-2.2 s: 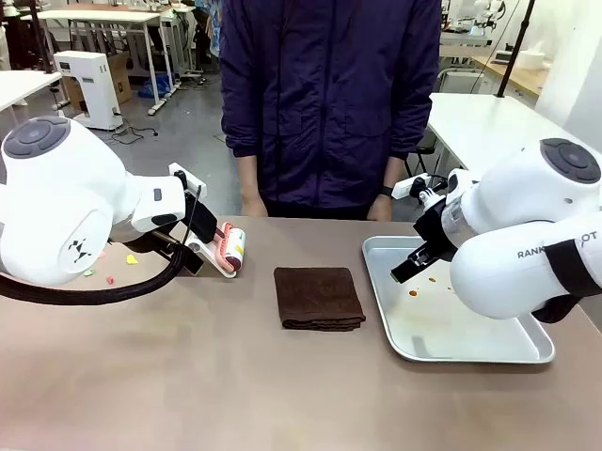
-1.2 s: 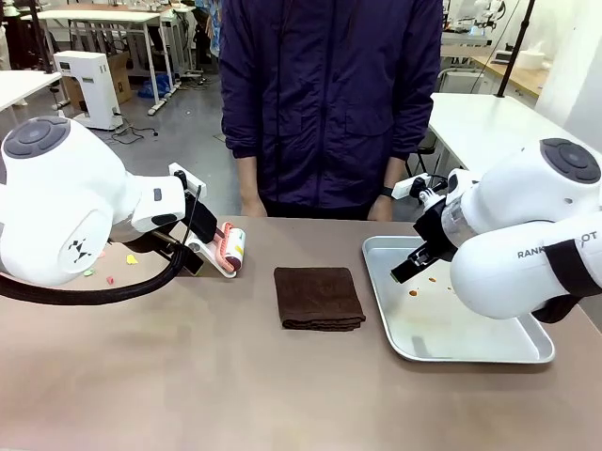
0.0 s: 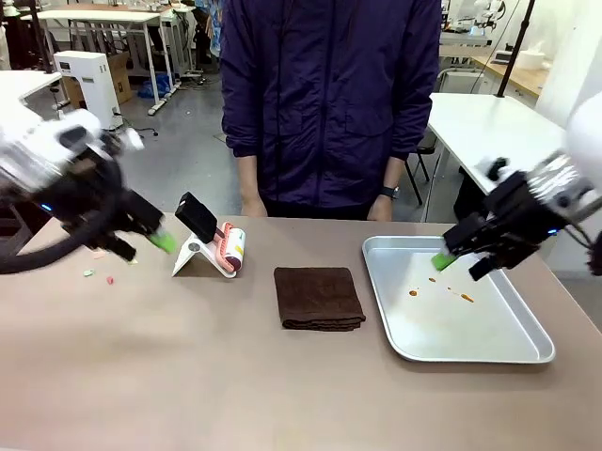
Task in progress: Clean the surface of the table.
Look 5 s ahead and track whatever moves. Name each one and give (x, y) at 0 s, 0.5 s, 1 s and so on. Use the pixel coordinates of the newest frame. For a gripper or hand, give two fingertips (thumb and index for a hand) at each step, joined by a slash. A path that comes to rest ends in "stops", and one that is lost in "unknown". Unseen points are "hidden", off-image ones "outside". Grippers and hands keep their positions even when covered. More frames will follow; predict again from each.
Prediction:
robot's left gripper: (176, 258)/(140, 264) (31, 186)/(22, 218) outside outside (1, 172)/(7, 217) (103, 140)/(94, 179) (164, 174)/(137, 202) (187, 198)/(155, 223) (193, 201)/(162, 225) (193, 201)/(162, 225) (200, 200)/(168, 222)
robot's right gripper: (466, 278)/(430, 269) (558, 234)/(543, 193) outside outside outside (524, 229)/(502, 194) (397, 238)/(362, 216) (361, 283)/(322, 270) (358, 304)/(318, 294) (358, 303)/(318, 294) (364, 294)/(322, 291)

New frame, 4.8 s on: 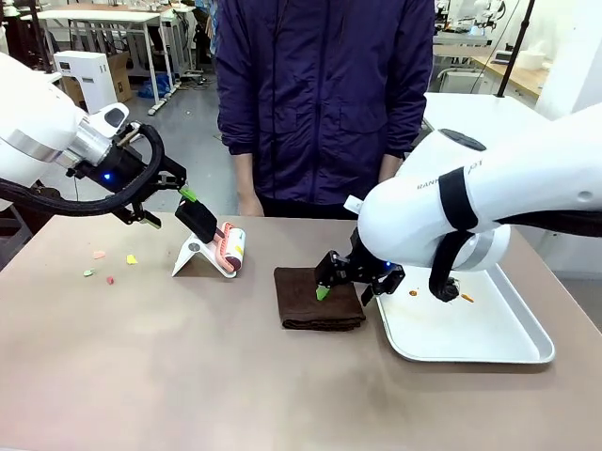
pink lint roller with black handle: (214, 236) (214, 236) (214, 236) (214, 236) (214, 236) (214, 236) (219, 228) (225, 217) (230, 207) (205, 197) (159, 189)
brown folded cloth: (319, 299) (319, 299) (319, 299) (319, 299) (319, 299) (319, 299) (315, 295) (311, 290) (307, 286) (344, 282) (388, 275)
robot's left gripper: (195, 201)/(164, 224) (205, 201)/(172, 222) (208, 206)/(175, 226) (214, 207)/(181, 228) (212, 210)/(187, 226) (209, 215)/(193, 224) (205, 216)/(197, 221) (206, 215)/(198, 220) (218, 189)/(211, 195) (199, 177)/(194, 186) (132, 171)/(129, 180)
robot's right gripper: (361, 302)/(320, 295) (361, 279)/(318, 281) (355, 286)/(312, 289) (361, 291)/(320, 293) (354, 294)/(323, 295) (340, 296)/(330, 296) (339, 297)/(332, 297) (338, 297)/(332, 296) (313, 264)/(308, 261) (316, 233)/(313, 228) (397, 255)/(395, 250)

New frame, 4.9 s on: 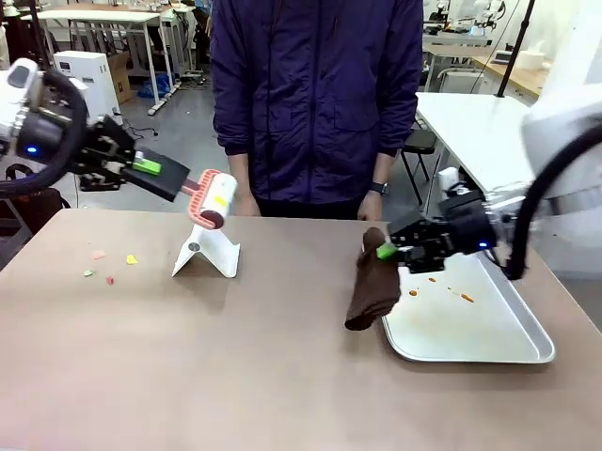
pink lint roller with black handle: (184, 189) (103, 208) (34, 232) (29, 231) (33, 232) (33, 233) (33, 234) (33, 235) (29, 239) (28, 246) (34, 250)
brown folded cloth: (374, 280) (452, 272) (531, 267) (542, 272) (537, 272) stops
hand on the left: (258, 222)/(250, 233) (258, 222)/(250, 233) (258, 222)/(250, 233) (257, 221)/(249, 232) (256, 219)/(248, 229) (257, 193)/(248, 195) (184, 176)/(140, 178) (183, 179)/(140, 184) (182, 181)/(141, 188) (184, 182)/(143, 190) (187, 184)/(148, 192)
robot's left gripper: (153, 172)/(150, 181) (5, 171)/(7, 182) outside outside outside outside outside outside outside outside outside
robot's right gripper: (381, 260)/(379, 255) (461, 231)/(461, 224) (542, 245)/(544, 238) (547, 252)/(550, 245) stops

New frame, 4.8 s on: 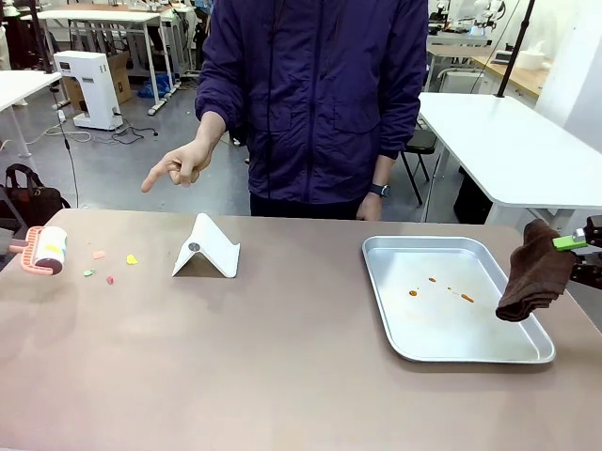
pink lint roller with black handle: (31, 250) (37, 251) (41, 254) (47, 255) (56, 251) (66, 249) (87, 245) (101, 236) (68, 205) (15, 224) (2, 243)
peach paper scrap: (99, 255) (99, 255) (99, 255) (99, 255) hidden hidden hidden (139, 225) (116, 189) (35, 203) (8, 225)
hand on the left: (185, 183)/(144, 191) (193, 188)/(162, 194) (203, 194)/(184, 196) (214, 203)/(206, 204) (229, 220)/(223, 231) (225, 239)/(217, 249) (229, 223)/(222, 234) (238, 220)/(231, 231) (254, 221)/(246, 233) stops
hand on the right: (358, 221)/(365, 231) (353, 221)/(360, 232) (346, 222)/(353, 232) (341, 222)/(349, 233) (346, 221)/(354, 231) (356, 231)/(363, 241) (361, 223)/(371, 232) (356, 225)/(364, 235) (364, 226)/(371, 236) stops
robot's left gripper: outside (1, 241)/outside (8, 250)/(3, 258) (22, 249)/(17, 257) (32, 244)/(27, 253) (44, 242)/(38, 250) (68, 239)/(62, 247) (95, 238)/(90, 245) (63, 206)/(62, 216) outside outside

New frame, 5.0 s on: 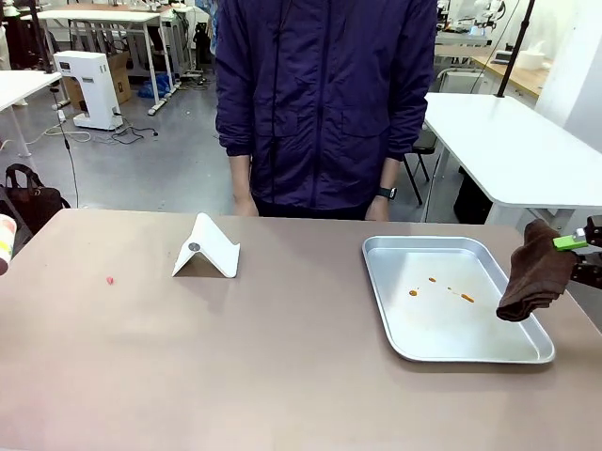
pink lint roller with black handle: (2, 243) (13, 247) (33, 258) (44, 269) (54, 269) (74, 255) (75, 215) (36, 218) (16, 235) (15, 254) (15, 257)
peach paper scrap: (8, 225) (34, 228) (68, 243) (80, 255) hidden hidden hidden hidden hidden hidden hidden
robot's left gripper: outside outside outside (6, 270)/(2, 279) (25, 267)/(21, 276) (59, 260)/(54, 268) (55, 222)/(54, 232) outside outside stops

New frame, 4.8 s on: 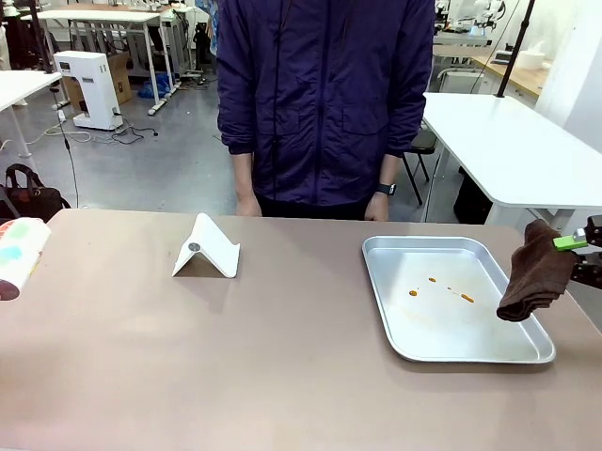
brown folded cloth: (537, 272) (537, 272) (515, 285) (492, 281) (493, 275) (468, 289) (453, 287) (445, 292) (437, 298) (435, 284) (435, 266)
hand on the left: (261, 221)/(253, 232) (260, 221)/(252, 232) (258, 220)/(250, 231) (256, 218)/(248, 228) (254, 217)/(246, 226) (253, 215)/(246, 224) (254, 214)/(247, 221) (254, 214)/(248, 221) (255, 214)/(248, 222) (256, 216)/(249, 225) (257, 219)/(250, 228)
hand on the right: (366, 223)/(373, 233) (364, 222)/(372, 232) (363, 221)/(371, 231) (361, 220)/(369, 229) (358, 219)/(365, 227) (356, 219)/(363, 226) (355, 218)/(362, 224) (355, 218)/(362, 224) (355, 218)/(362, 224) (357, 219)/(364, 225) (359, 219)/(366, 227)
robot's right gripper: (546, 250)/(549, 243) (546, 250)/(549, 243) (521, 261)/(522, 255) (494, 261)/(490, 257) (494, 258)/(490, 255) (458, 277)/(454, 275) (436, 278)/(432, 276) (406, 282)/(403, 280) (413, 303)/(410, 302) (446, 297)/(443, 296) (442, 267)/(439, 264)

